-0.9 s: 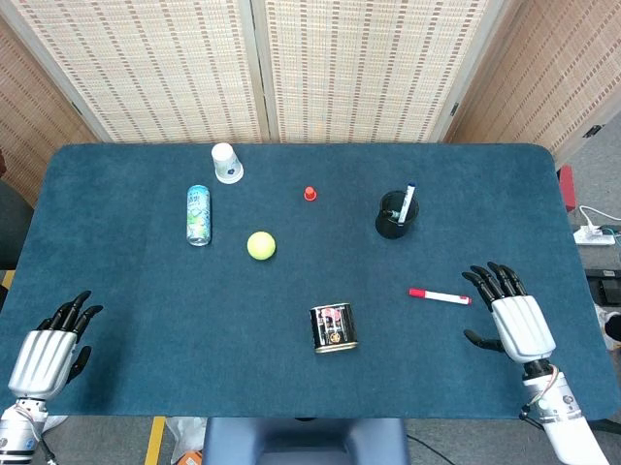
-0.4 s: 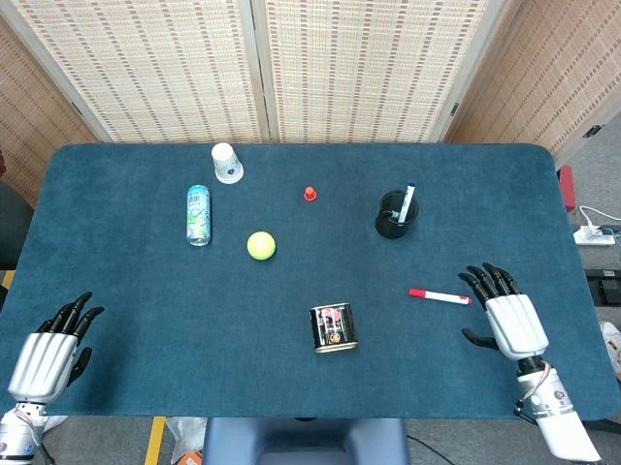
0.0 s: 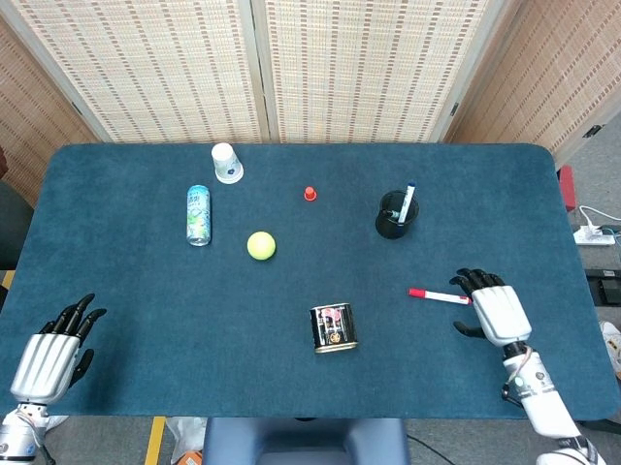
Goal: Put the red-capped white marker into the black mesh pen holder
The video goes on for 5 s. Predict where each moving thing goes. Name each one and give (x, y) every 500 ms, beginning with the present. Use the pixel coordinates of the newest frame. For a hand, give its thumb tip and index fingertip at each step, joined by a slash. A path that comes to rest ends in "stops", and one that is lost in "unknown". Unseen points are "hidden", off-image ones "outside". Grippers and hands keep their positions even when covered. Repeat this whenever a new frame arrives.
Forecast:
red-capped white marker: (440, 296) (440, 296) (440, 296) (440, 296) (441, 295) (435, 291) (421, 272) (421, 237) (422, 207) (405, 202) (394, 200)
right robot hand: (454, 323)/(450, 282) (433, 310)/(430, 282) (435, 305)/(433, 283) (436, 301)/(434, 285) (436, 300)/(435, 286) (430, 296)/(430, 283) (415, 276)/(419, 265) (417, 242)/(423, 231) (419, 213)/(424, 201) (403, 211)/(406, 198) (395, 210)/(395, 197)

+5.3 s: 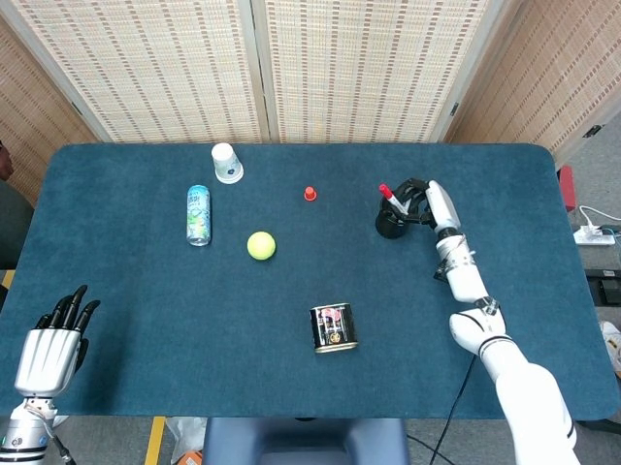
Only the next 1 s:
red-capped white marker: (395, 201) (393, 210) (389, 215)
right robot hand: (396, 211)/(395, 199) (398, 217)/(399, 191) (401, 240)/(400, 196)

